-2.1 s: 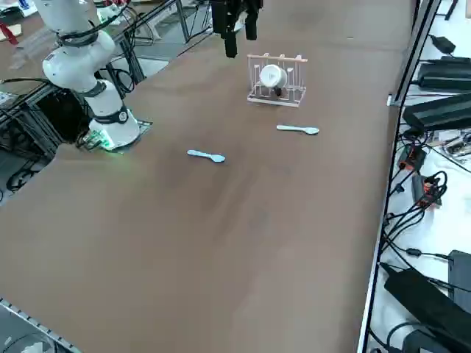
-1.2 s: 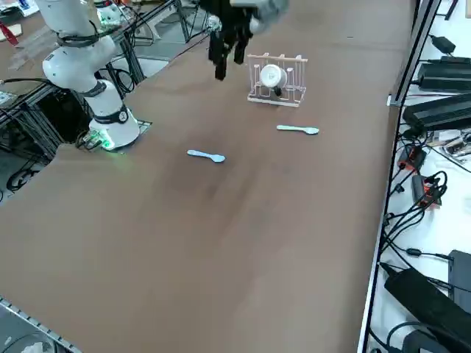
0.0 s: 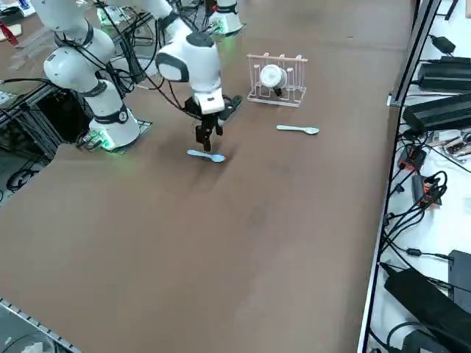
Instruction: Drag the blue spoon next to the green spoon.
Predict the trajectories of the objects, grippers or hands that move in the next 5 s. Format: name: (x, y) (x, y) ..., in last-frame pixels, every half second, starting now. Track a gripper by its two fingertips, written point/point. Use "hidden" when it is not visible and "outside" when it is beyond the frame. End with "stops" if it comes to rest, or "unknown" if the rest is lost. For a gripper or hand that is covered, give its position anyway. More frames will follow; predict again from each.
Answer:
blue spoon: (207, 156) (207, 156) (207, 156) (207, 156) (207, 156) (207, 156) (209, 155) (212, 153) (221, 143) (236, 124) (258, 123)
gripper: (208, 150)/(220, 135) (202, 158)/(214, 143) (198, 166)/(209, 151) (200, 168)/(210, 153) (203, 166)/(211, 153) (206, 164)/(212, 154) (209, 162)/(212, 157) (212, 159)/(214, 156) (219, 154)/(221, 152) (239, 130)/(241, 128) (274, 109)/(275, 106)

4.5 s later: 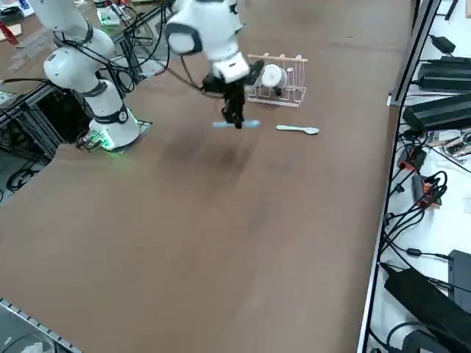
blue spoon: (236, 124) (258, 123) (280, 123) (292, 127) (294, 136) (297, 137) (298, 139) stops
gripper: (239, 130)/(241, 128) (274, 109)/(275, 106) (293, 120)/(294, 118) (294, 137)/(295, 135) (297, 141)/(298, 138) (300, 142)/(301, 139) (300, 143)/(301, 140) (298, 147)/(302, 137) (301, 144)/(307, 128) (296, 122)/(304, 102) (273, 91)/(284, 72)

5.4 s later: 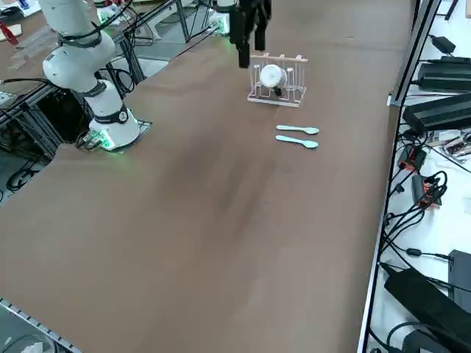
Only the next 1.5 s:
gripper: (245, 68)/(261, 52) (230, 59)/(249, 42) (221, 67)/(242, 49) (218, 65)/(241, 48)

